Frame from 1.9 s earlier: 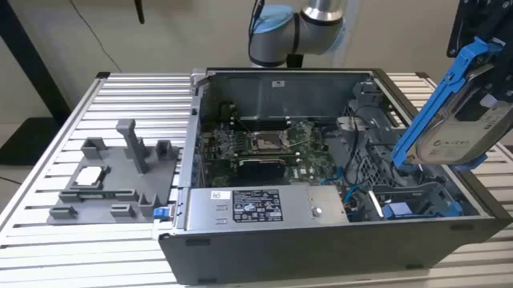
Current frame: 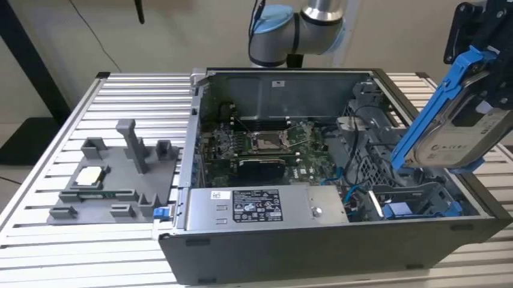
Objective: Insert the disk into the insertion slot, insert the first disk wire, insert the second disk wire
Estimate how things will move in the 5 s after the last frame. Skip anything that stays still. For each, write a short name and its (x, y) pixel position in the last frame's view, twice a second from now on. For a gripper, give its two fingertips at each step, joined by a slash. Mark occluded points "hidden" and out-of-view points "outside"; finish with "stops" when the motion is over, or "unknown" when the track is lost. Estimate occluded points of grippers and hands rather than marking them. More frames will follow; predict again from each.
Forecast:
hard disk in blue caddy: (463, 115) (461, 120) (460, 122) (457, 125) (452, 131) (447, 136) (442, 142) (438, 147) (434, 151) (430, 155) (428, 158)
gripper: (447, 110)/(461, 123) (446, 115)/(459, 128) (446, 116)/(459, 129) (443, 119)/(456, 132) (439, 124)/(451, 137) (435, 130)/(446, 143) (431, 136)/(442, 149) (427, 141)/(438, 154) (424, 146)/(434, 159) (421, 150)/(431, 163) (419, 152)/(429, 165)

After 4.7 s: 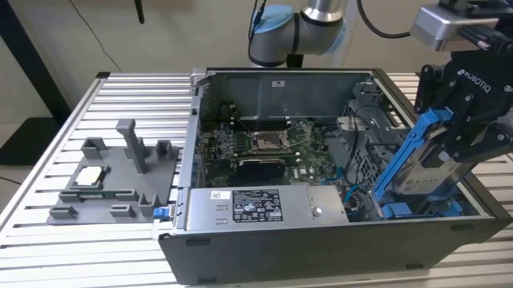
hard disk in blue caddy: (429, 157) (427, 159) (425, 161) (423, 164) (420, 168) (419, 170) (409, 191) (402, 206) stops
gripper: (420, 151)/(430, 164) (419, 153)/(429, 166) (419, 155)/(428, 168) (415, 160)/(425, 173) (412, 164)/(422, 177) (411, 166)/(420, 179) (409, 163)/(422, 182) (411, 157)/(426, 179) (412, 156)/(428, 177) (416, 149)/(432, 170) (413, 146)/(429, 167)

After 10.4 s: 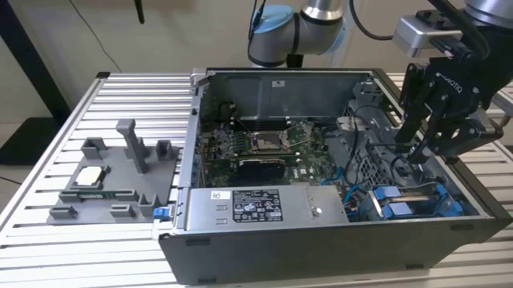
gripper: (402, 141)/(416, 160) (401, 142)/(414, 162) (398, 139)/(410, 159) (397, 140)/(408, 160) (399, 145)/(404, 154) (400, 147)/(403, 152) stops

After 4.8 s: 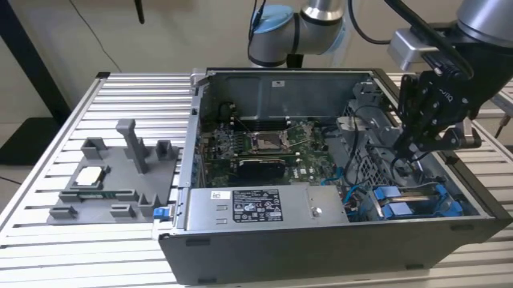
black disk wire: (391, 148) (392, 150) (393, 153) (394, 156) stops
gripper: (400, 150)/(403, 155) (402, 153)/(405, 158) (406, 159)/(409, 164) (409, 164)/(413, 169) (410, 166)/(413, 171) (410, 166)/(413, 171) (410, 166)/(413, 171) (409, 169)/(412, 174) (412, 171)/(416, 176) stops

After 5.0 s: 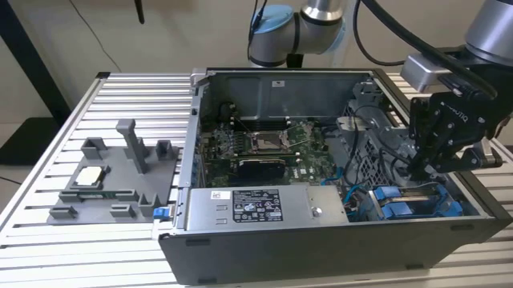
gripper: (415, 172)/(419, 177) (415, 173)/(419, 178) (416, 174)/(420, 179) (416, 175)/(420, 180) (417, 177)/(421, 182) (419, 179)/(423, 184) (420, 180)/(424, 185) (421, 182)/(425, 187) (421, 183)/(425, 188) (419, 185)/(423, 191) (422, 177)/(429, 187)

